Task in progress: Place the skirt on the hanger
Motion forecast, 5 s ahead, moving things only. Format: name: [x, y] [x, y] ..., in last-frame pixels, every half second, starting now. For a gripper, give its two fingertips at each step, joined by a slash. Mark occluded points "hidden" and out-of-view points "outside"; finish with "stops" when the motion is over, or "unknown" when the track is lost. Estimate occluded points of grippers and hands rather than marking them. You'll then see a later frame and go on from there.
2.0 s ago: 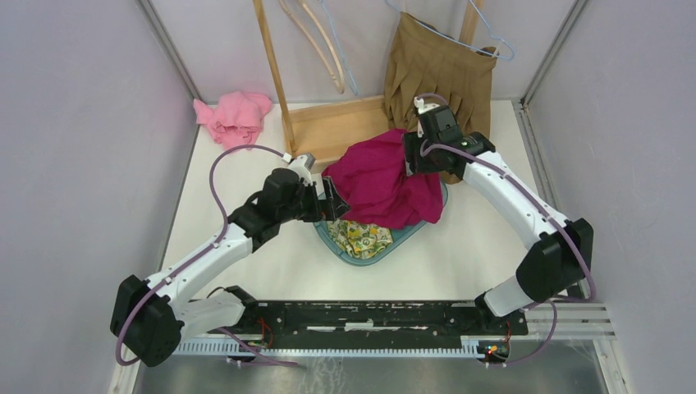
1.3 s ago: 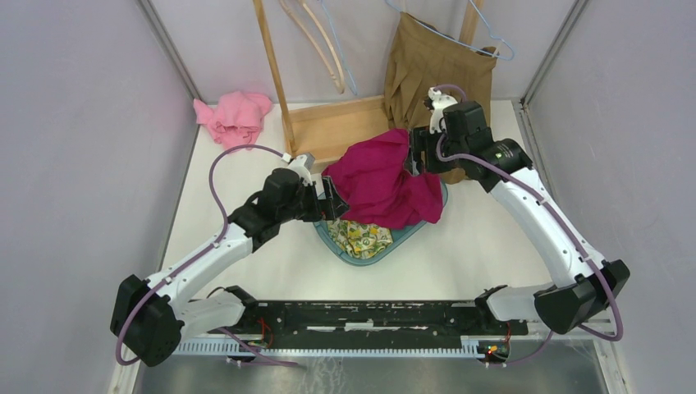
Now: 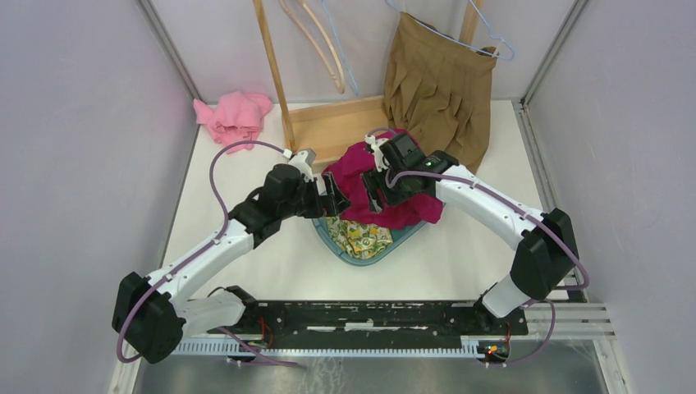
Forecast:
lemon-print skirt: [360, 236] [360, 236] [358, 236] [356, 236] [357, 237] [356, 230] [359, 218] [360, 207] [356, 197] [356, 192] [361, 191]
magenta garment: [385, 183] [385, 181] [385, 179] [385, 178] [383, 181] [382, 184] [385, 189] [387, 193] stops
robot's right gripper: [371, 209]/[391, 200] [366, 241]/[385, 228] [367, 255]/[387, 242] [369, 251]/[380, 243] [372, 241]/[373, 241] [373, 218]/[374, 217] [376, 199]/[377, 199] [378, 185]/[378, 184] [370, 171]/[370, 170] [368, 156]/[369, 156] [371, 159]/[372, 159]

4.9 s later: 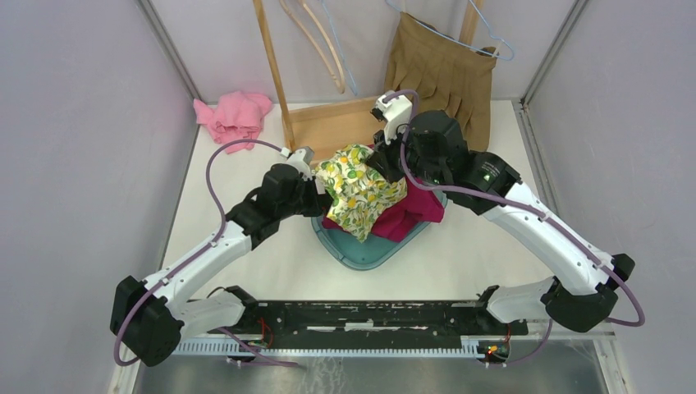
lemon-print skirt: [360, 190] [364, 194] [364, 194] [363, 185] [368, 203] [368, 208] [369, 211] [368, 210] [361, 203] [357, 196] [362, 169]
robot's left gripper: [325, 202]/[350, 201] [326, 203]/[350, 202] [325, 208]/[349, 206] [328, 202]/[350, 201] [319, 200]/[343, 198] [324, 193]/[346, 190] [327, 193]/[350, 187] [336, 183]/[344, 181] [343, 167]/[343, 167] [349, 149]/[349, 149] [356, 108]/[356, 108]
robot's right gripper: [370, 158]/[371, 157] [373, 162]/[374, 161] [373, 161]/[373, 160] [371, 150]/[372, 150] [376, 173]/[377, 173] [375, 176]/[376, 175] [373, 187]/[374, 186] [376, 190]/[376, 189] [377, 191]/[379, 189] [380, 198]/[396, 187] [396, 197]/[416, 184]

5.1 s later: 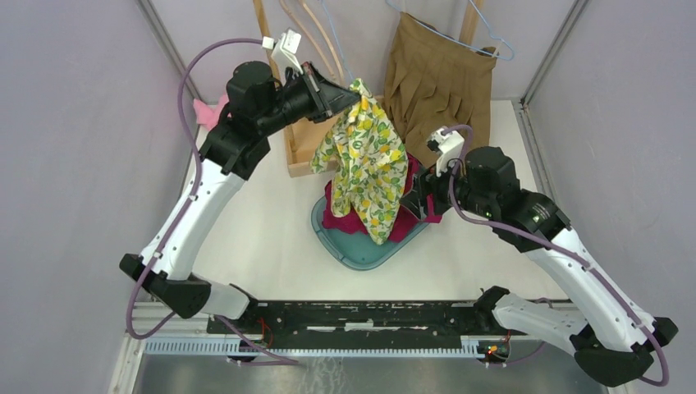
lemon-print skirt: [363, 160] [369, 145] [371, 148] [372, 146] [369, 142] [372, 151] [368, 151] [371, 141] [378, 132] [367, 182] [373, 211]
robot's left gripper: [360, 96]/[360, 96] [366, 78]/[366, 78] [369, 86]/[369, 86] [370, 88]/[370, 88] [367, 85]/[367, 85] [360, 86]/[360, 86] [334, 84]/[334, 84] [330, 79]/[330, 79] [329, 63]/[329, 63] [301, 173]/[308, 170] [300, 197]/[316, 187]
robot's right gripper: [400, 200]/[419, 186] [386, 218]/[401, 204] [362, 190]/[382, 178] [356, 199]/[377, 189] [350, 204]/[367, 198] [382, 187]/[382, 186] [419, 161]/[421, 160] [436, 137]/[438, 136] [452, 94]/[454, 93] [443, 172]/[445, 171] [441, 193]/[443, 192]

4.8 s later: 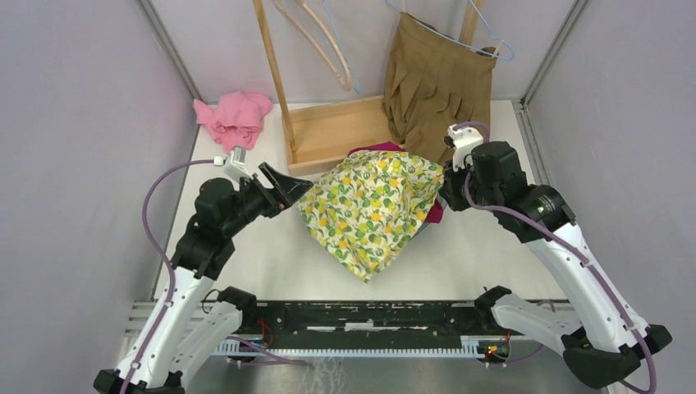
lemon-print skirt: [371, 210] [376, 213] [379, 213] [380, 213] [380, 213] [380, 213] [380, 213] [380, 213] [382, 212] [379, 205] [373, 180]
robot's left gripper: [296, 192]/[311, 183] [311, 211]/[327, 202] [351, 236]/[374, 233] [361, 254]/[387, 250] [362, 262]/[388, 250] [370, 264]/[391, 254] [377, 265]/[391, 258] [380, 267]/[386, 265] [386, 259]/[386, 259] [376, 180]/[376, 180] [394, 112]/[394, 112]
robot's right gripper: [442, 191]/[444, 190] [440, 194]/[442, 193] [439, 195]/[441, 194] [440, 199]/[443, 199] [440, 202]/[442, 201] [439, 203]/[442, 202] [439, 207]/[442, 206] [439, 209]/[441, 208] [439, 210]/[442, 208] [436, 216]/[454, 210] [435, 222]/[454, 214]

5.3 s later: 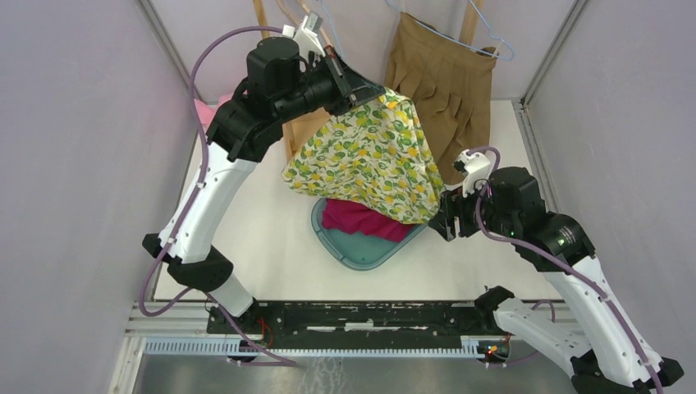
lemon-print skirt: [369, 160] [370, 156] [367, 164] [355, 172] [349, 177] [347, 177] [352, 166] [363, 131] [377, 112] [380, 132] [376, 121]
robot's left gripper: [384, 90]/[384, 90] [385, 81]/[385, 81] [375, 89]/[375, 89] [356, 104]/[356, 104] [358, 105]/[358, 105] [361, 103]/[361, 103] [346, 86]/[346, 86] [346, 58]/[346, 58] [347, 16]/[347, 16] [334, 137]/[334, 137] [339, 75]/[339, 75]
robot's right gripper: [429, 222]/[448, 211] [431, 192]/[453, 181] [416, 175]/[438, 160] [398, 177]/[413, 161] [383, 184]/[390, 169] [374, 187]/[376, 173] [386, 187]/[386, 187] [424, 128]/[424, 128] [437, 63]/[437, 63] [432, 156]/[432, 156] [425, 80]/[425, 80]

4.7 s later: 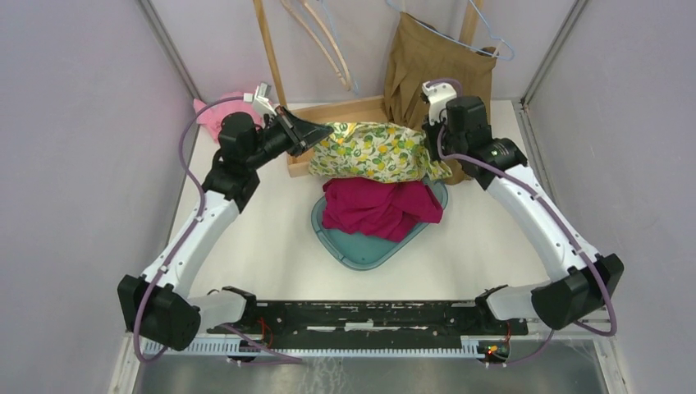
lemon-print skirt: [376, 151] [375, 96] [376, 149] [375, 184] [377, 189] [377, 195] [376, 212] [377, 223] stops
wooden hanger: [319, 38] [304, 22] [306, 32] [311, 39] [310, 39] [309, 39] [313, 38] [315, 38] [315, 38] [312, 38] [309, 38]
robot's left gripper: [332, 128]/[332, 128] [332, 58]/[332, 58] [322, 145]/[322, 145] [314, 197]/[314, 197] [315, 212]/[315, 212] [314, 224]/[314, 224] [310, 229]/[313, 227] [308, 233]/[317, 222] [306, 233]/[318, 223] [306, 233]/[319, 224] [307, 238]/[320, 228]
robot's right gripper: [428, 142]/[428, 142] [435, 59]/[435, 59] [432, 140]/[432, 140] [431, 192]/[431, 192] [432, 215]/[432, 215] [432, 225]/[432, 225] [435, 231]/[445, 227] [401, 169]/[420, 164] [360, 56]/[382, 52] [347, 49]/[365, 47] [349, 37]/[367, 34]

